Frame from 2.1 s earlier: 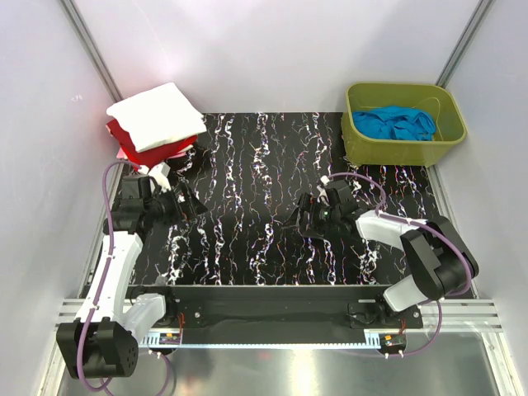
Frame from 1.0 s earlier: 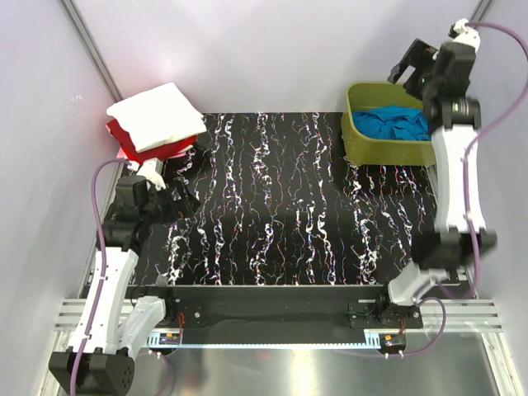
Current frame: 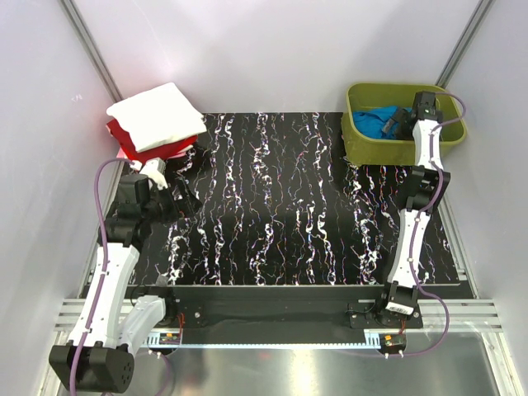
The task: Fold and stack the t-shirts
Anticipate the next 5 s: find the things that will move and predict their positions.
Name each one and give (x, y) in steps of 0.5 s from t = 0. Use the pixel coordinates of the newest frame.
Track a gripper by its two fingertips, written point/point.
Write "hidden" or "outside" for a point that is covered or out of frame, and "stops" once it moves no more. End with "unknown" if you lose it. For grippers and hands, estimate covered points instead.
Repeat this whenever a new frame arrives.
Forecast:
blue t-shirt: (393, 125) (391, 125) (368, 123) (341, 121) (315, 132) (299, 195) (299, 195) (299, 195) (297, 195) (289, 196) (289, 196)
robot's left gripper: (176, 210)/(201, 204) (176, 210)/(202, 204) (176, 210)/(201, 204) (175, 209)/(201, 204) (175, 209)/(200, 204) (201, 217)/(227, 217) (237, 226)/(260, 228) (262, 227)/(282, 227) (275, 223)/(275, 223) (204, 198)/(224, 194) (215, 241)/(234, 238)
robot's right gripper: (383, 135)/(402, 148) (388, 140)/(389, 140) (392, 73)/(392, 74) (374, 43)/(374, 43) (346, 97)/(359, 113) (343, 192)/(363, 208) (333, 213)/(355, 227) (333, 214)/(355, 227) (333, 215)/(355, 228) stops

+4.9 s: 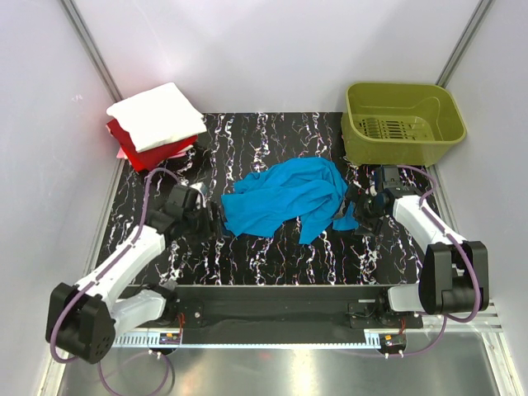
robot's left gripper: (210, 240)/(229, 236) (249, 234)/(266, 235) (255, 232)/(272, 236) (257, 232)/(272, 237) (265, 231)/(265, 231) (255, 206)/(255, 206) (249, 208)/(249, 208) (244, 211)/(244, 211) (243, 212)/(243, 212) (233, 197)/(233, 197) (199, 165)/(199, 165)
robot's right gripper: (332, 218)/(354, 231) (332, 218)/(353, 232) (331, 218)/(352, 232) (331, 218)/(352, 231) (330, 218)/(351, 231) (310, 231)/(333, 239) (291, 235)/(311, 236) (296, 239)/(304, 238) (299, 242)/(299, 242) (316, 209)/(316, 209) (385, 165)/(385, 165)

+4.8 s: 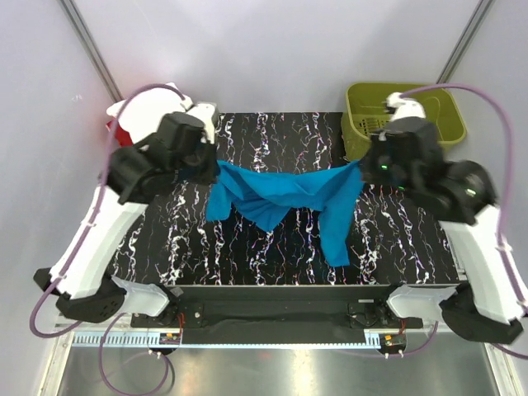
blue t-shirt: (288, 199) (286, 213) (295, 230) (284, 237) stops
robot's left gripper: (218, 171)/(218, 171) (173, 180)/(173, 180) (154, 174)/(154, 174) (209, 117)/(233, 123) (203, 160)/(228, 162) (221, 186)/(237, 187) (229, 177)/(243, 178) (227, 175)/(240, 176) (219, 149)/(237, 149) (203, 169)/(226, 168) (208, 202)/(229, 199)
robot's right gripper: (359, 162)/(359, 162) (426, 178)/(426, 178) (450, 153)/(450, 153) (357, 145)/(383, 151) (342, 156)/(372, 164) (301, 201)/(327, 204) (286, 216)/(309, 220) (282, 219)/(303, 223) (279, 217)/(300, 221) (284, 212)/(307, 215) (298, 189)/(324, 190)

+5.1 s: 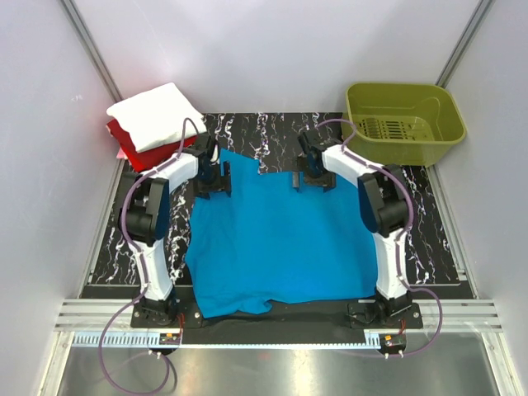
blue t-shirt: (284, 236) (279, 220) (277, 214) (276, 214) (276, 214) (276, 214) (276, 214) (276, 213) (276, 211) (275, 207) (274, 205)
robot's left gripper: (210, 198)/(230, 196) (213, 179)/(232, 176) (208, 164)/(227, 161) (192, 193)/(219, 188) (214, 277)/(239, 275) (222, 296)/(244, 292) (221, 294)/(238, 290) (227, 287)/(228, 287) (225, 276)/(225, 276) (207, 255)/(207, 255) (198, 242)/(198, 242)
robot's right gripper: (299, 189)/(323, 190) (290, 167)/(313, 169) (289, 161)/(312, 165) (291, 163)/(317, 167) (293, 245)/(318, 249) (290, 240)/(314, 245) (288, 240)/(312, 245) (301, 236)/(326, 244) (353, 243)/(371, 267) (346, 249)/(369, 270) (343, 260)/(363, 279)

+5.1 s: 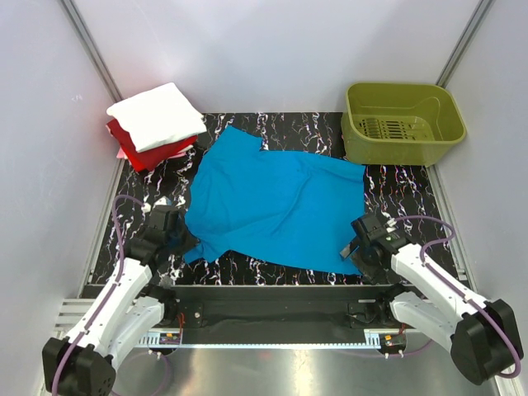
robot's left gripper: (198, 241)/(198, 241) (198, 238)/(198, 238) (197, 237)/(197, 237) (192, 233)/(192, 233) (191, 230)/(191, 230) (196, 230)/(196, 230) (211, 253)/(211, 253) (205, 265)/(205, 265) (215, 226)/(215, 226) (221, 207)/(221, 207) (220, 203)/(220, 203)
robot's right gripper: (343, 259)/(361, 278) (350, 269)/(355, 273) (344, 265)/(352, 273) (340, 272)/(350, 281) (343, 271)/(349, 276) (347, 268)/(347, 268) (363, 254)/(363, 254) (372, 254)/(372, 254) (364, 237)/(364, 237) (363, 225)/(363, 225) (372, 222)/(372, 222)

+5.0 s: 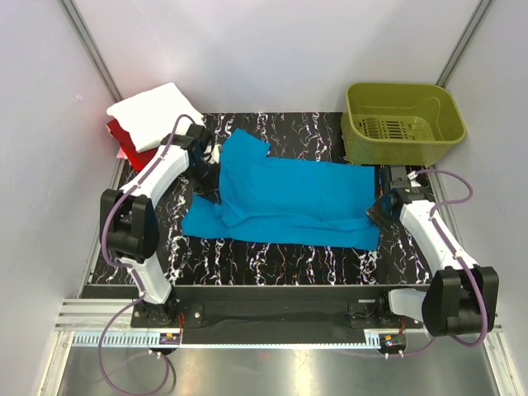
robot's left gripper: (220, 203)/(220, 203) (215, 202)/(215, 202) (215, 199)/(215, 199) (200, 175)/(226, 171) (203, 221)/(224, 216) (217, 213)/(228, 208) (221, 217)/(232, 213) (228, 215)/(229, 214) (234, 184)/(237, 183) (229, 173)/(242, 170) (219, 202)/(230, 199)
robot's right gripper: (372, 222)/(372, 222) (368, 229)/(368, 229) (364, 211)/(375, 223) (372, 187)/(389, 207) (325, 219)/(341, 231) (305, 231)/(319, 240) stops

